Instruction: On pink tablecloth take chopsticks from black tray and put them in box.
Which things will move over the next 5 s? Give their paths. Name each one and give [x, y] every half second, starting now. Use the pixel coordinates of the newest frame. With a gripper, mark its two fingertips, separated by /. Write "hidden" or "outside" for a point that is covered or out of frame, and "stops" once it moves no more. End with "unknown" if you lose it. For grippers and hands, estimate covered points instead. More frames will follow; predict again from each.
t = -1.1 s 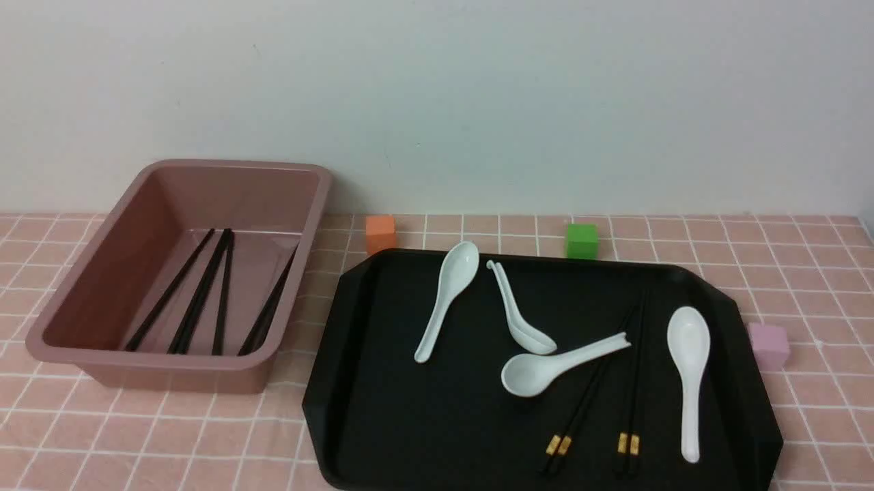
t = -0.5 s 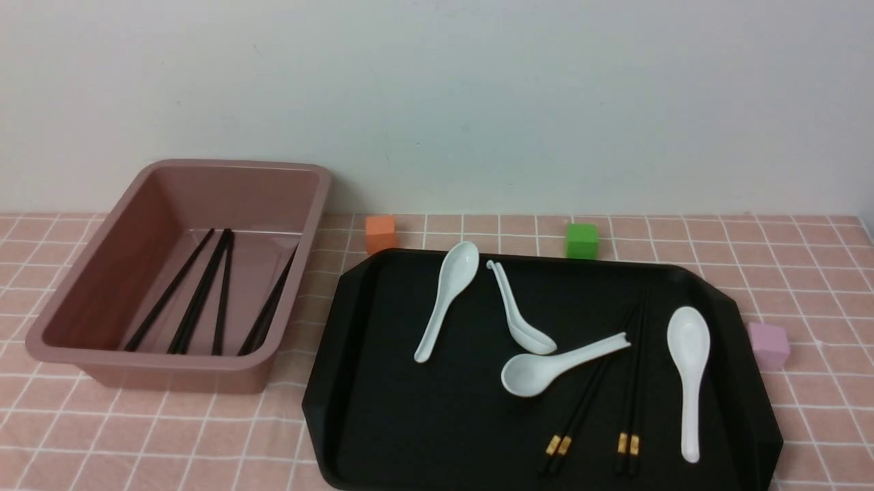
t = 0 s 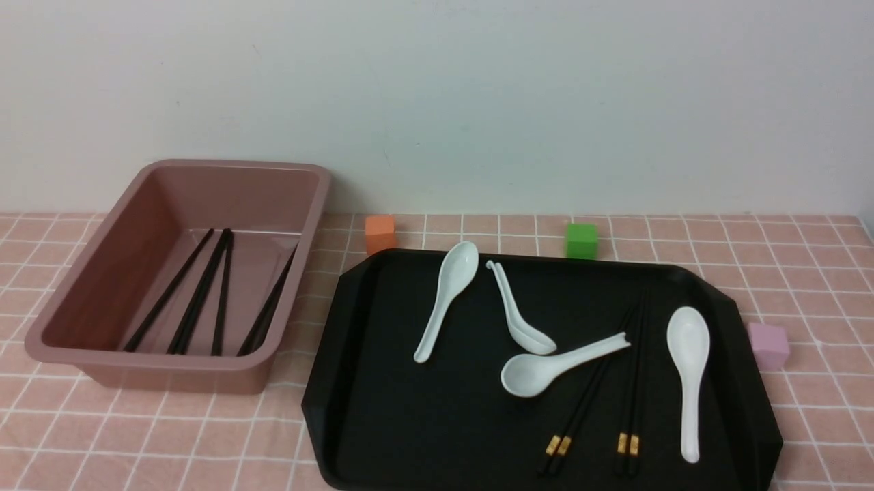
black chopstick pair with gold bands: [634, 386] [634, 386] [634, 386] [634, 386] [639, 385] [644, 385] [557, 336] [288, 192] [207, 208] [210, 292] [210, 297]
robot's right gripper: outside outside [798, 470]/[800, 470] [645, 438]/[672, 436] [609, 421]/[648, 419] [625, 426]/[643, 425] [662, 375]/[681, 374] [308, 249]/[326, 243] [213, 241]/[240, 230] [259, 94]/[318, 69] [557, 167]/[557, 167]

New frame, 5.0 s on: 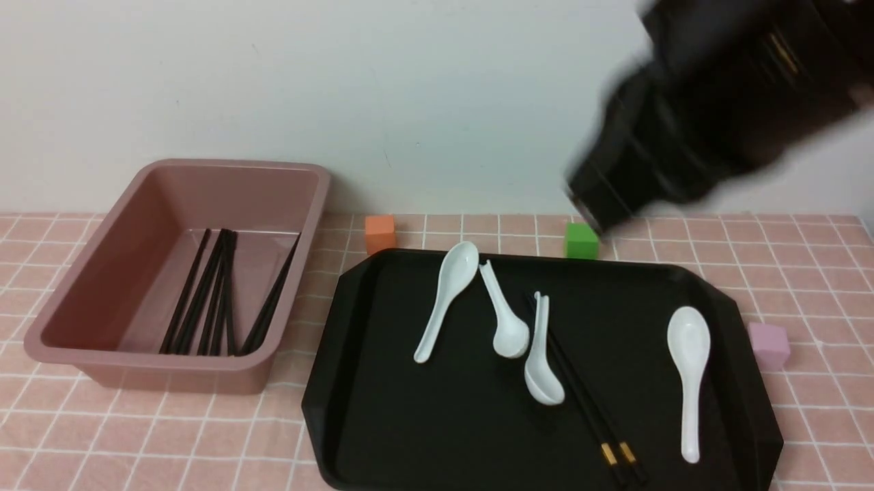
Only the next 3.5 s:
robot's right gripper: [575, 198]/[575, 198] [711, 310]/[711, 310] outside outside stops

